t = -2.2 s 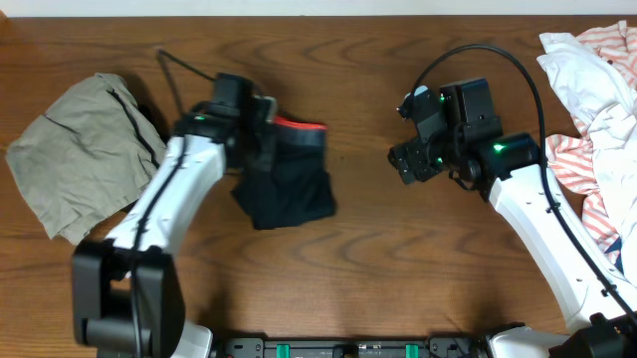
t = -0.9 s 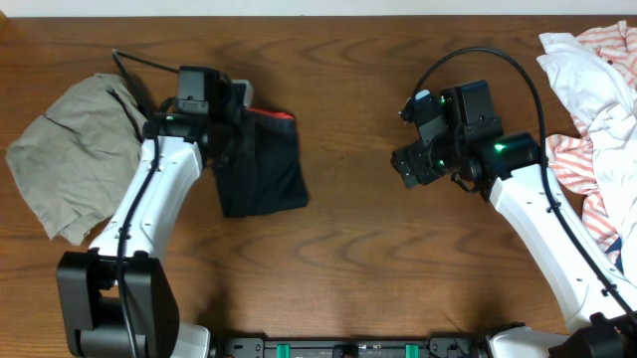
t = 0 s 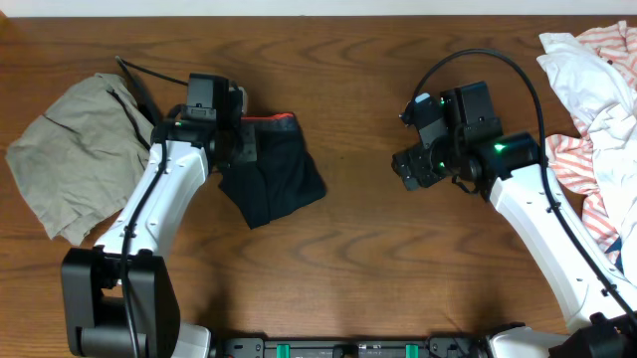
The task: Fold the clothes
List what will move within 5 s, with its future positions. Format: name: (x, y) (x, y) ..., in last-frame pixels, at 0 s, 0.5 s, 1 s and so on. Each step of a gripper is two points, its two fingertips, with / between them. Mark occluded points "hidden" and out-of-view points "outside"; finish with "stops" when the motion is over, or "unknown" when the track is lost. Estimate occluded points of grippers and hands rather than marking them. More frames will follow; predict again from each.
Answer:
black shorts with red waistband: (271, 169) (273, 180) (273, 180) (283, 171) (273, 166) (232, 165) (174, 160) (110, 138) (90, 148) (80, 167) (87, 167)
robot's left gripper: (248, 146)/(249, 146) (233, 180)/(243, 178) (218, 195)/(246, 181) (243, 185)/(262, 170) (263, 182)/(264, 182) (223, 151)/(224, 151) (166, 134)/(167, 133) (83, 115)/(85, 114) (37, 174)/(68, 151) outside/(26, 165) (26, 122)/(27, 121)

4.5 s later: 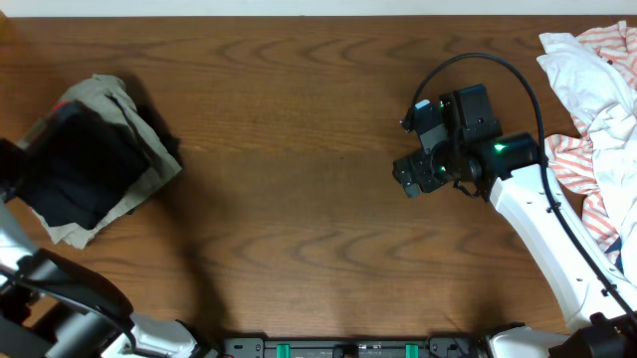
black shorts with red waistband: (80, 167) (87, 167) (94, 167) (90, 166) stops
robot's left gripper: outside/(26, 165) (26, 122)/(27, 121) (91, 136)/(91, 135) (95, 124)/(103, 102) (153, 87)/(199, 78) (156, 119)/(206, 111) (155, 188)/(214, 190) (171, 225)/(225, 224) stops
robot's right gripper: (394, 174)/(434, 154) (394, 175)/(434, 154) (395, 178)/(435, 157) (392, 169)/(434, 147) (423, 114)/(472, 102) (488, 120)/(543, 125) (500, 183)/(563, 188) (485, 237)/(543, 244) (490, 227)/(552, 229) (481, 193)/(541, 192) (474, 199)/(531, 198)

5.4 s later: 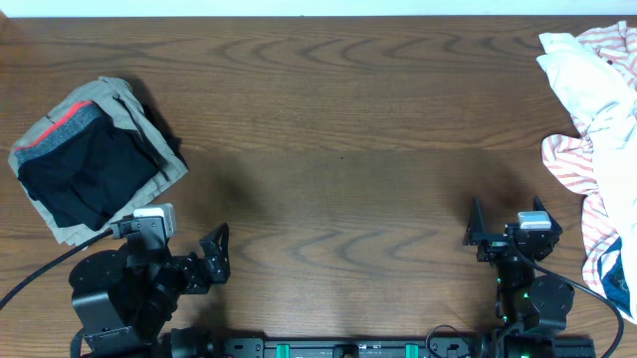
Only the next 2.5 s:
robot's left gripper: (172, 228)/(226, 226) (170, 227)/(224, 227) (171, 202)/(224, 201) stops

